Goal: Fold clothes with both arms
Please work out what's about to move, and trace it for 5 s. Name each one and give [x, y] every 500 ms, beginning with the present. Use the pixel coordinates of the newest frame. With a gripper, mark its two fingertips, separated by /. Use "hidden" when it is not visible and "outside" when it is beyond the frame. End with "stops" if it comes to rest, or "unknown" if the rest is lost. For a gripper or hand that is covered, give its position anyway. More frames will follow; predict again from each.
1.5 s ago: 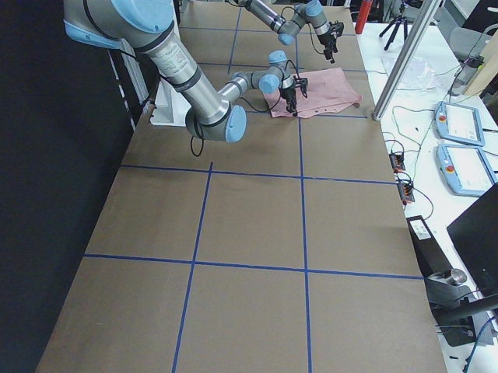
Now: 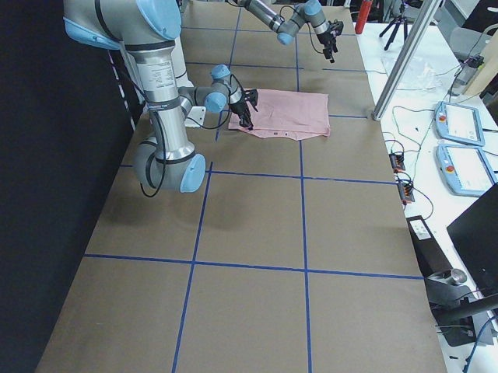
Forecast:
robot's left gripper: [335, 55]/[332, 65] [320, 64]/[317, 71] [279, 71]/[276, 75] [251, 78]/[250, 83] [245, 84]/[244, 90] [240, 88]/[240, 93] [238, 89]/[238, 93] stops
robot's right gripper: [252, 127]/[252, 130] [247, 113]/[246, 126] stops

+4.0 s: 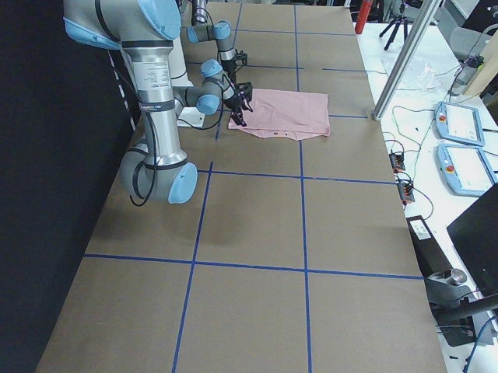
robot's right gripper: [246, 112]/[245, 126] [246, 111]/[245, 126] [246, 111]/[245, 126] [247, 111]/[246, 126] [247, 111]/[246, 126] [247, 108]/[245, 122] [245, 109]/[240, 120] [240, 115]/[234, 124] [237, 117]/[231, 125] stops

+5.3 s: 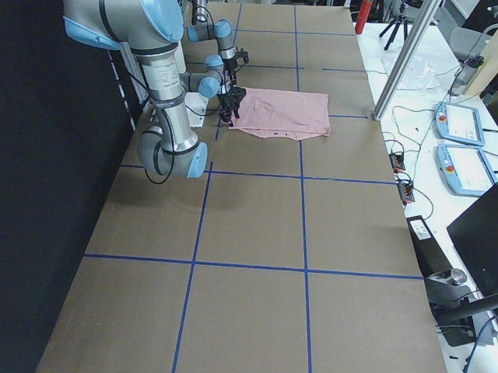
pink shirt: [282, 113] [282, 113] [282, 113] [282, 113] [282, 112] [282, 112] [282, 111] [269, 108] [262, 107] [268, 109] [273, 112]
robot's left gripper: [236, 92]/[236, 92] [236, 92]/[236, 92] [236, 92]/[236, 92] [236, 92]/[236, 92] [236, 92]/[236, 92] [236, 92]/[236, 92] [236, 85]/[236, 85] [226, 62]/[226, 62] [228, 57]/[228, 57] [253, 62]/[253, 62] [295, 70]/[295, 73]
robot's right gripper: [238, 119]/[232, 126] [238, 120]/[232, 127] [237, 121]/[233, 126] [238, 122]/[234, 126] [238, 122]/[238, 122] [238, 121]/[238, 121] [238, 114]/[237, 115] [230, 98]/[230, 98] [228, 94]/[227, 94] [250, 94]/[250, 95] [292, 109]/[291, 110]

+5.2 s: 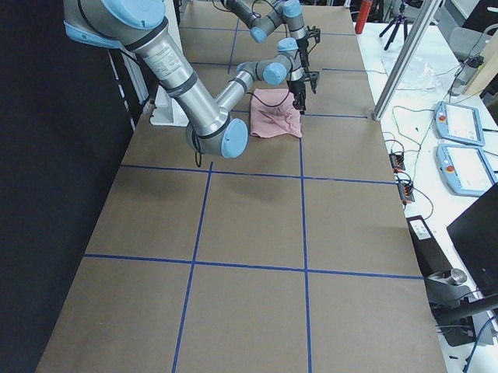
robot's left gripper: [310, 68]/[309, 74] [314, 60]/[312, 69] [309, 40]/[304, 49] outside/[306, 3] outside outside outside stops
robot's right gripper: [306, 111]/[305, 115] [317, 103]/[315, 115] [317, 106]/[318, 121] [311, 148]/[320, 167] [271, 225]/[277, 252] [257, 254]/[260, 283] [261, 262]/[266, 291] [264, 259]/[267, 288] stops

